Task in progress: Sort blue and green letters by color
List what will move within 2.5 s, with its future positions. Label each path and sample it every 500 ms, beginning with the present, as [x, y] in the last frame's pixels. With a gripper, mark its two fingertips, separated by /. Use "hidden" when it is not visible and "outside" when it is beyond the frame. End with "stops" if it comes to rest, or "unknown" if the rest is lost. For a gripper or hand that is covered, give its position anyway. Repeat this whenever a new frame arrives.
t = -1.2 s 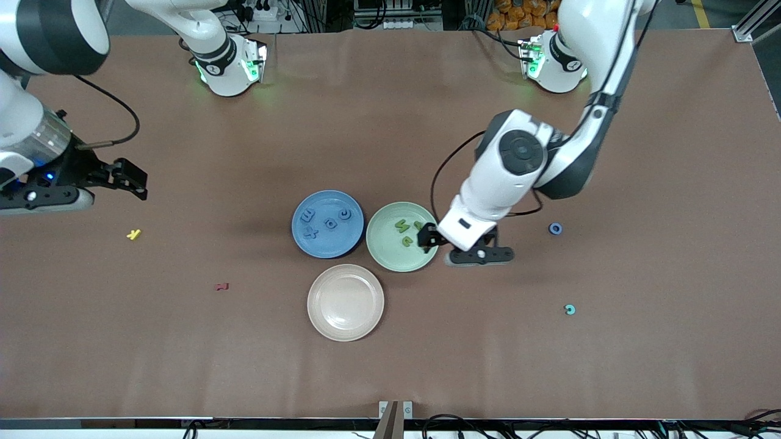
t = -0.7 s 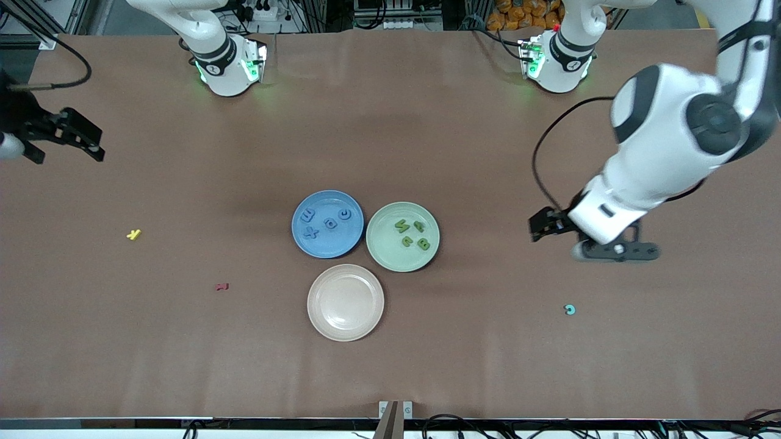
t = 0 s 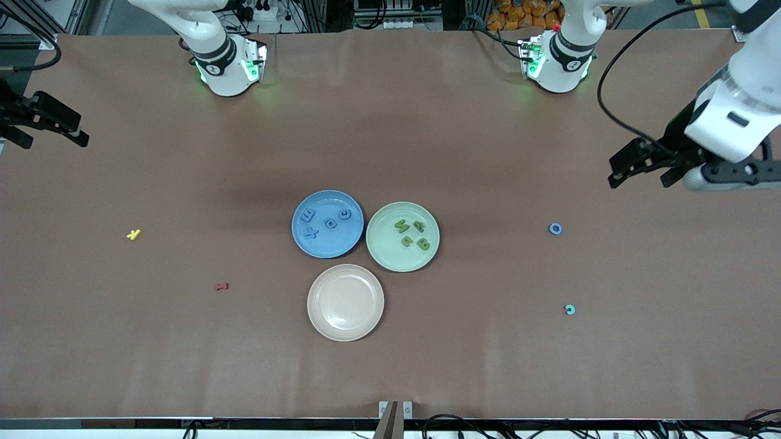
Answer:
robot's left gripper: [613, 184]/[661, 183] [646, 163]/[695, 159] [658, 166]/[709, 159] stops
robot's right gripper: [35, 144]/[86, 143] [26, 146]/[79, 145] [17, 151]/[72, 150] stops

